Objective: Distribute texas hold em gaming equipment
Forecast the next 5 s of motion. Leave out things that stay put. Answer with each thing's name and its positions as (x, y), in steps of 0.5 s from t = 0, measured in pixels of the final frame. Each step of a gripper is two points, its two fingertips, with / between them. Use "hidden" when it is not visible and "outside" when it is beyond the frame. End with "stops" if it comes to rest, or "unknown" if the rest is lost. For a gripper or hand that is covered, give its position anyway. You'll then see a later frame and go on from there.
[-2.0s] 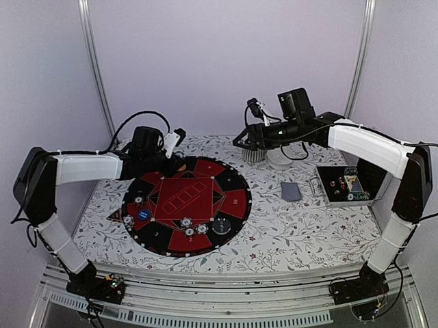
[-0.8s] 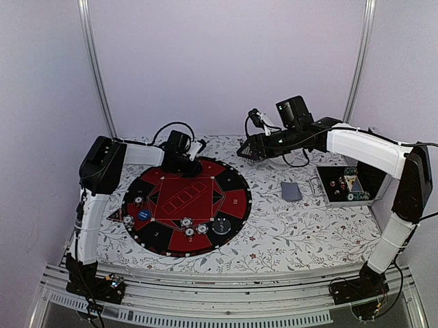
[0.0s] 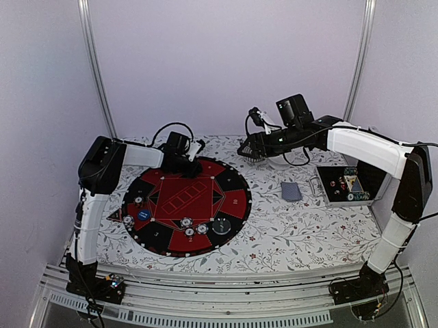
deck of blue-backed cards: (291, 191) (291, 191) (291, 191) (291, 191) (291, 191) (292, 192) (293, 192) (294, 192) (283, 195) (245, 186) (210, 185)
robot's left gripper: (192, 165)/(201, 171) (187, 162)/(201, 171) (179, 127)/(197, 137) (142, 132)/(164, 141) (141, 147)/(164, 157) (143, 148)/(165, 160) (143, 148)/(165, 160) (143, 147)/(164, 159) (144, 148)/(166, 159) (160, 160)/(174, 163) (170, 178)/(178, 202)
robot's right gripper: (238, 153)/(251, 152) (237, 151)/(251, 150) (244, 142)/(265, 139) (274, 153)/(298, 150) (279, 196)/(302, 190) (282, 197)/(303, 193) (285, 198)/(301, 195) (286, 198)/(300, 195) (280, 201)/(293, 198) (248, 196)/(258, 190) (217, 201)/(224, 191)

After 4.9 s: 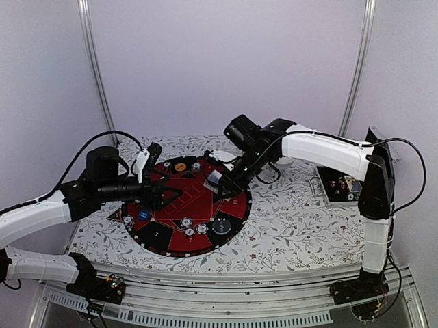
deck of blue-backed cards: (214, 182) (199, 193) (191, 206) (190, 205) (190, 203) (190, 202) (191, 201) (190, 200) stops
robot's left gripper: (170, 178)/(182, 192) (178, 186)/(181, 217) (190, 191)/(190, 221) (192, 195)/(190, 223) (193, 197)/(192, 219) (192, 199)/(192, 215) (189, 188)/(189, 217) (164, 171)/(170, 184) (166, 193)/(173, 188) (177, 197)/(183, 193) (185, 198)/(188, 196)
robot's right gripper: (221, 197)/(228, 187) (206, 210)/(211, 199) (200, 223)/(202, 211) (199, 221)/(201, 209) (200, 222)/(202, 210) (199, 220)/(201, 209) (199, 219)/(201, 208) (200, 218)/(202, 207) (198, 215)/(201, 204) stops

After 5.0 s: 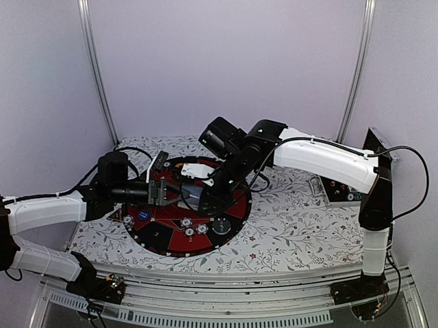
deck of blue-backed cards: (190, 197) (192, 197) (186, 188) (181, 180) (179, 175) (180, 174) (182, 170) (182, 171) (182, 173) stops
robot's left gripper: (186, 197)/(189, 195) (190, 198)/(191, 198) (187, 194)/(188, 194) (173, 178)/(173, 178) (166, 168)/(166, 169) (168, 167)/(168, 171) (152, 138)/(165, 172) (174, 157)/(184, 194) (175, 156)/(185, 191) (178, 163)/(184, 187) (177, 164)/(183, 186)
robot's right gripper: (199, 214)/(202, 202) (203, 213)/(205, 202) (199, 218)/(204, 193) (209, 165)/(214, 143) (188, 178)/(187, 170) (186, 180)/(186, 178) (188, 171)/(189, 170) (187, 180)/(189, 179) (186, 181)/(187, 180) stops

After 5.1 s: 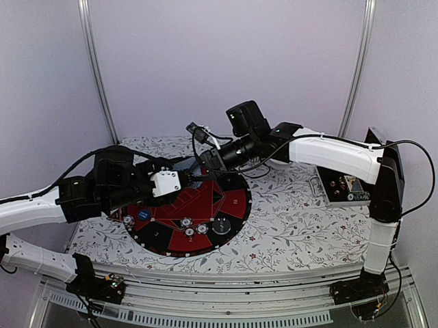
deck of blue-backed cards: (183, 175) (179, 182) (180, 182) (177, 180) (176, 181) (175, 182) (175, 182) (175, 182) (175, 183) (176, 187) (175, 187)
blue-backed playing card: hidden hidden hidden hidden hidden (179, 178) (180, 177) (180, 176) (182, 178) (186, 187) (185, 187)
robot's left gripper: (178, 164)/(184, 186) (178, 161)/(187, 193) (181, 169)/(187, 191) (178, 168)/(185, 189) (178, 170)/(184, 189) (176, 173)/(182, 191) (175, 175)/(181, 191) (175, 174)/(181, 191) (174, 176)/(181, 193) stops
robot's right gripper: (183, 181)/(186, 180) (181, 185)/(182, 185) (181, 185)/(182, 185) (178, 183)/(180, 182) (178, 182)/(185, 179) (181, 182)/(188, 178) (183, 180)/(190, 177) (181, 178)/(189, 174) (185, 178)/(193, 174) (185, 177)/(193, 172) (190, 175)/(193, 173)

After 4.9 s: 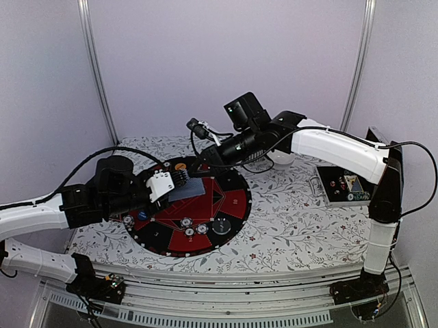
deck of blue-backed cards: (175, 187) (175, 187) (173, 187) (173, 187) (171, 187) (167, 184) (161, 179) stops
blue-backed playing card: (185, 187) (184, 187) (183, 186) (183, 186) (188, 180) (200, 150) (204, 141) (212, 155) (218, 164) (216, 168) (217, 169)
robot's left gripper: (174, 179)/(180, 194) (173, 179)/(179, 194) (171, 177)/(178, 193) (171, 177)/(178, 192) (170, 179)/(177, 194) (167, 179)/(174, 194) (159, 174)/(168, 188) (155, 171)/(164, 185) (156, 172)/(165, 186) stops
robot's right gripper: (189, 175)/(193, 173) (189, 176)/(196, 172) (192, 173)/(200, 175) (192, 178)/(194, 180) (196, 175)/(196, 175) (205, 150)/(205, 151) (218, 126)/(218, 126) (224, 156)/(224, 157) (224, 164)/(224, 165) (222, 164)/(227, 169) (207, 136)/(227, 144)

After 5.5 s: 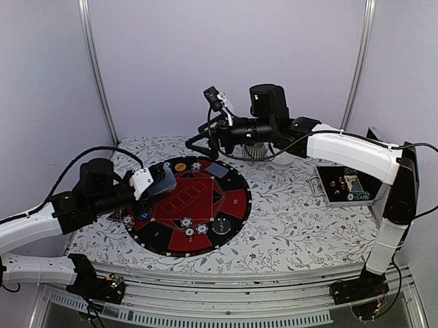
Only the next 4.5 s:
blue-backed playing card: (159, 181) (160, 183) (160, 185) (160, 185) (160, 184) (162, 184) (166, 183) (168, 179) (173, 173) (185, 152)
robot's right gripper: (186, 146)/(198, 132) (166, 176)/(178, 166) (168, 178)/(182, 170) (170, 177)/(181, 170) (162, 178)/(176, 168) (167, 177)/(181, 168) (170, 175)/(177, 171) (174, 169)/(175, 168) (180, 161)/(180, 161) (192, 142)/(192, 142)

